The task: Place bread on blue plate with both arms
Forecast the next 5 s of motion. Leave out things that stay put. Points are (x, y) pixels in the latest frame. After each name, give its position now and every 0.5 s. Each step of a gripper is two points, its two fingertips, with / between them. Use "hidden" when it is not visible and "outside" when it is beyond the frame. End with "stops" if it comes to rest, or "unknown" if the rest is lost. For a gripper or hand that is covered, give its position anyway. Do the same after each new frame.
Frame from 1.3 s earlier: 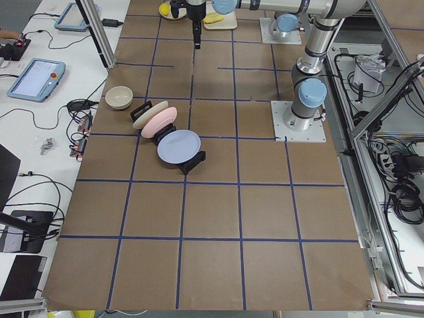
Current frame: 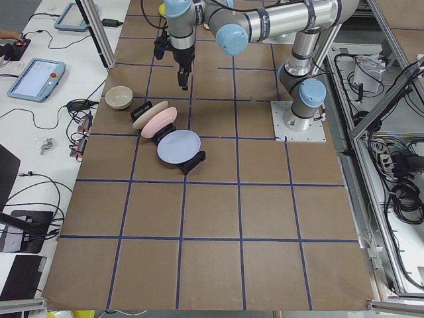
blue plate: (179, 146) (179, 146) (179, 146) (179, 146) (179, 146) (186, 139) (192, 132) (199, 121) (203, 83) (204, 62) (201, 61)
left gripper: (185, 90)/(181, 86) (170, 138)/(168, 133) (165, 160)/(166, 154) (163, 174)/(166, 169) (165, 172)/(167, 167) (171, 161)/(172, 157) (176, 151)/(178, 147) (182, 136)/(183, 133) (191, 95)/(192, 92) (195, 72)/(195, 69) (192, 72)/(192, 69)

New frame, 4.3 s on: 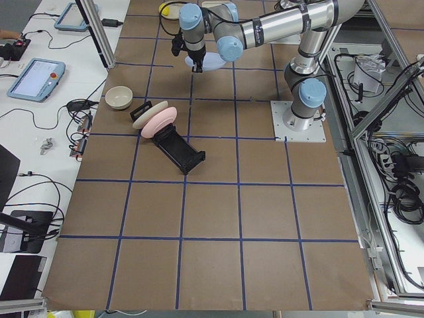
blue plate: (206, 62) (202, 61) (199, 61) stops
yellow bread: hidden hidden hidden hidden (213, 5) (204, 27) (198, 42) (195, 49) (194, 50) (192, 55) (192, 55)
left gripper: (197, 72)/(197, 69) (194, 72)/(194, 69) (190, 71)/(191, 68) (187, 71)/(188, 68) (185, 74)/(185, 67) (196, 77)/(195, 71) (203, 76)/(202, 71) (208, 72)/(207, 66) (210, 67)/(209, 62) stops
right gripper: outside outside outside outside (213, 7)/(211, 3) (204, 30)/(202, 26) (198, 44)/(196, 40) (195, 51)/(193, 47) (195, 54)/(193, 48) (193, 54)/(190, 47) outside

